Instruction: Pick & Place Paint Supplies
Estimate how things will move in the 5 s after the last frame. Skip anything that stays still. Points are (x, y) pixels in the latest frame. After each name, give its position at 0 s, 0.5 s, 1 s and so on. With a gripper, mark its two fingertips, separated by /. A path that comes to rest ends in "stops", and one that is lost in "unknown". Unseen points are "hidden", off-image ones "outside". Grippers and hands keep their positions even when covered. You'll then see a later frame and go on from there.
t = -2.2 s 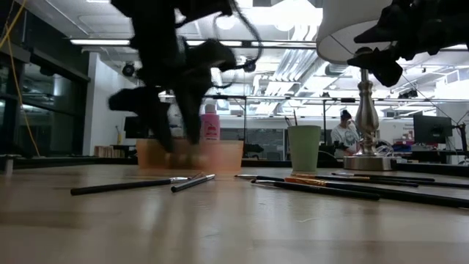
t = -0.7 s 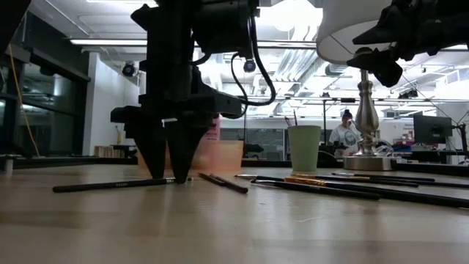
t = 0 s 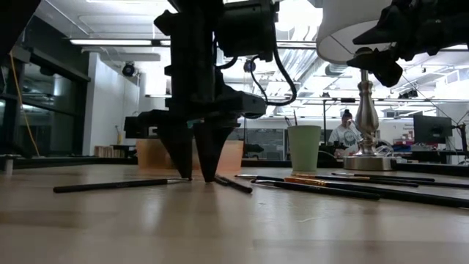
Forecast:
black paintbrush with silver ferrule: (122, 185) (122, 185) (122, 185) (122, 183) (174, 145) (278, 71) (311, 46) (314, 44) (315, 44) (317, 42) (314, 60)
robot's left gripper: (179, 177)/(199, 178) (165, 177)/(184, 179) (173, 179)/(178, 179) (183, 179)/(183, 179) (221, 129)/(221, 128) (305, 40)/(305, 40) (326, 10)/(326, 10) (328, 8)/(328, 8) (328, 7)/(328, 7) (328, 6)/(328, 6) (319, 11)/(324, 9)
robot's right gripper: (353, 44)/(348, 64) (353, 44)/(348, 64) (353, 44)/(348, 64) (353, 44)/(348, 64) (353, 44)/(348, 64) (352, 42)/(347, 62) (360, 37)/(350, 58) (340, 22)/(328, 38) (314, 43)/(307, 55) (316, 33)/(315, 35) (314, 43)/(314, 44)

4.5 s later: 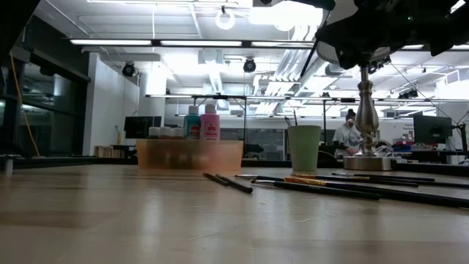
black paintbrush with silver ferrule: (317, 42) (314, 60) (313, 78) (311, 97) (309, 116) (299, 142) stops
robot's left gripper: (328, 6)/(328, 6) (319, 11)/(324, 9) (244, 38)/(254, 42) (242, 70)/(252, 75) (256, 84)/(267, 82) (229, 87)/(238, 82) (224, 93)/(233, 88) (204, 121)/(216, 114) (195, 116)/(209, 109) (186, 128)/(204, 120) (188, 148)/(208, 145)
robot's right gripper: (316, 33)/(315, 35) (314, 43)/(314, 44) (315, 77)/(316, 77) (309, 101)/(309, 101) (307, 112)/(308, 112) (305, 107)/(307, 108) (314, 98)/(320, 103) (341, 67)/(341, 78) (348, 41)/(345, 54) stops

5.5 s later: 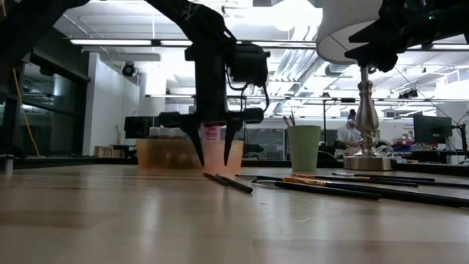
thin black paintbrush: (215, 179) (215, 179) (215, 179) (215, 179) (203, 173) (190, 167) (227, 134) (264, 101) (276, 86) (288, 70) (291, 67)
robot's left gripper: (200, 164)/(221, 163) (189, 165)/(210, 166) (186, 175)/(205, 176) (196, 183)/(202, 183) (199, 183)/(199, 183) (213, 156)/(213, 156) (243, 103)/(243, 103) (283, 73)/(283, 73) (295, 49)/(295, 49) (299, 39)/(299, 39) (299, 39)/(299, 39)
robot's right gripper: (348, 41)/(345, 55) (348, 41)/(345, 55) (348, 41)/(345, 55) (348, 41)/(345, 55) (348, 41)/(345, 55) (348, 41)/(345, 55) (349, 42)/(346, 55) (349, 42)/(346, 55) (347, 42)/(343, 56) (315, 50)/(311, 61) (293, 52)/(293, 61)

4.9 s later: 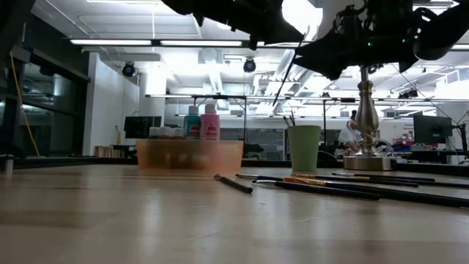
thin black paintbrush: (291, 67) (291, 67) (290, 70) (298, 88) (302, 116) (301, 135) (297, 139) stops
robot's left gripper: (299, 39)/(299, 39) (300, 38)/(300, 38) (298, 42)/(301, 40) (269, 50)/(274, 47) (265, 55)/(270, 52) (261, 59)/(266, 57) (249, 73)/(255, 70) (230, 103)/(241, 99) (232, 99)/(246, 92) (216, 104)/(237, 94) (212, 136)/(237, 128)
robot's right gripper: (295, 53)/(294, 61) (293, 52)/(293, 55) (293, 58)/(293, 58) (299, 75)/(299, 75) (306, 91)/(306, 91) (303, 98)/(308, 99) (324, 78)/(329, 83) (348, 51)/(350, 58) (367, 19)/(361, 32) (358, 34)/(355, 45) (357, 34)/(354, 45)

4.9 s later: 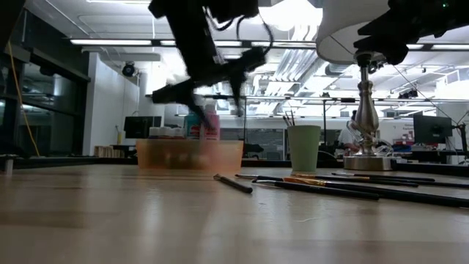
black paintbrush with silver ferrule: (234, 184) (234, 184) (234, 184) (234, 184) (233, 184) (225, 183) (207, 183) (192, 181) (191, 172) (193, 169) (210, 155)
robot's left gripper: (213, 130)/(237, 121) (202, 160)/(229, 156) (197, 176)/(225, 173) (180, 194)/(210, 195) (195, 190)/(208, 191) (203, 191)/(205, 191) (207, 191)/(207, 191) (219, 189)/(219, 189) (226, 165)/(226, 165) (231, 160)/(231, 160) (244, 148)/(244, 148)
robot's right gripper: (357, 34)/(355, 45) (357, 34)/(354, 46) (357, 34)/(354, 45) (357, 34)/(354, 45) (357, 34)/(354, 45) (357, 34)/(354, 45) (357, 34)/(354, 45) (357, 34)/(354, 45) (356, 31)/(353, 43) (357, 31)/(354, 44) (358, 66)/(350, 81)

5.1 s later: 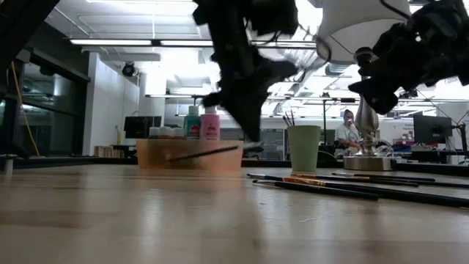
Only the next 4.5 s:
black paintbrush with silver ferrule: (215, 152) (270, 96) (272, 96) (272, 95) (272, 95) (272, 95) (273, 97) (281, 104) (295, 90) (311, 86)
robot's left gripper: (253, 137)/(253, 137) (294, 78)/(294, 78) (298, 75)/(298, 75) (297, 76)/(297, 76) (296, 76)/(296, 76) (297, 76)/(297, 76) (296, 76)/(299, 75) (265, 62)/(273, 60) (256, 65)/(263, 65) (227, 72)/(233, 70)
robot's right gripper: (358, 73)/(349, 87) (346, 63)/(339, 75) (322, 63)/(317, 74) (307, 71)/(304, 81) (306, 74)/(305, 77) (306, 75)/(306, 75) (306, 76)/(306, 76) (310, 80)/(310, 80) (314, 58)/(314, 58) (326, 52)/(326, 52)

